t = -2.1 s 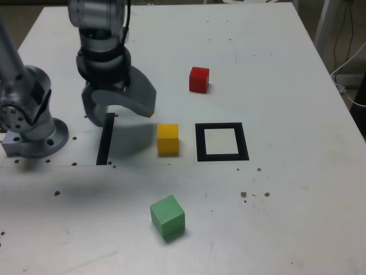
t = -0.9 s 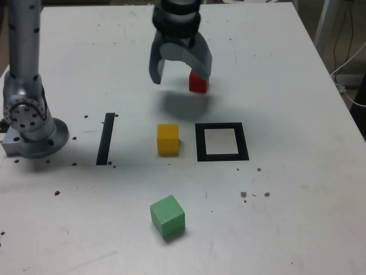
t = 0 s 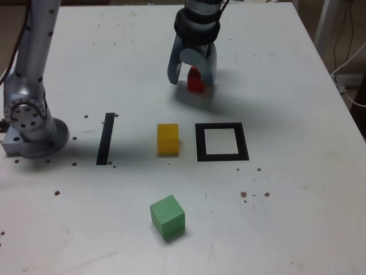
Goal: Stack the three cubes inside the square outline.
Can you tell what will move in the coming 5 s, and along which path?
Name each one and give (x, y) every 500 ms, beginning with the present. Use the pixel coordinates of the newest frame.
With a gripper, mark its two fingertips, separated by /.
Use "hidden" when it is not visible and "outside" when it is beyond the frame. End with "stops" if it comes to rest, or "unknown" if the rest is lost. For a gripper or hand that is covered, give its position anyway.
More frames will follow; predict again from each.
red cube: (197, 79) (194, 79) (206, 81) (215, 122) (220, 135) stops
gripper: (205, 87)/(181, 81) (196, 87)/(187, 85) (207, 89)/(198, 87) (215, 130)/(206, 129) (222, 144)/(212, 142) (257, 147)/(208, 139) (246, 116)/(193, 110) (191, 118)/(141, 114) (190, 145)/(146, 141) (176, 141)/(154, 139) (169, 141)/(162, 141)

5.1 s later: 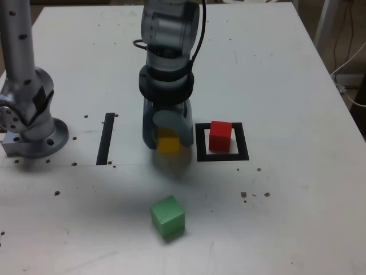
yellow cube: (168, 137) (187, 116) (219, 117) (219, 118) (218, 120) (221, 120) stops
gripper: (166, 141)/(161, 141) (183, 113)/(179, 113) (218, 120)/(214, 119) (218, 121)/(213, 120) (224, 122)/(213, 121) (262, 127)/(210, 122) (257, 123)/(204, 119) (207, 159)/(149, 159) (186, 198)/(129, 203) (188, 219)/(148, 225) (176, 223)/(156, 227)

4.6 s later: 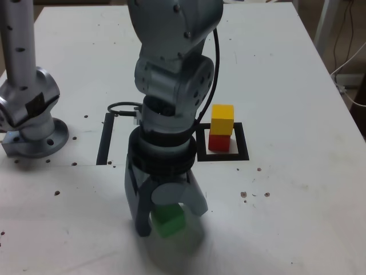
green cube: (168, 217) (172, 217) (166, 168) (186, 110) (202, 99) (216, 101) (222, 102) stops
gripper: (183, 220)/(149, 225) (171, 223)/(157, 226) (161, 176)/(158, 177) (181, 102)/(178, 102) (196, 107)/(193, 107) (213, 105)/(209, 105) (221, 107)/(214, 106) (251, 110)/(210, 108) (262, 109)/(209, 105) (256, 86)/(198, 84) (191, 89)/(135, 80)

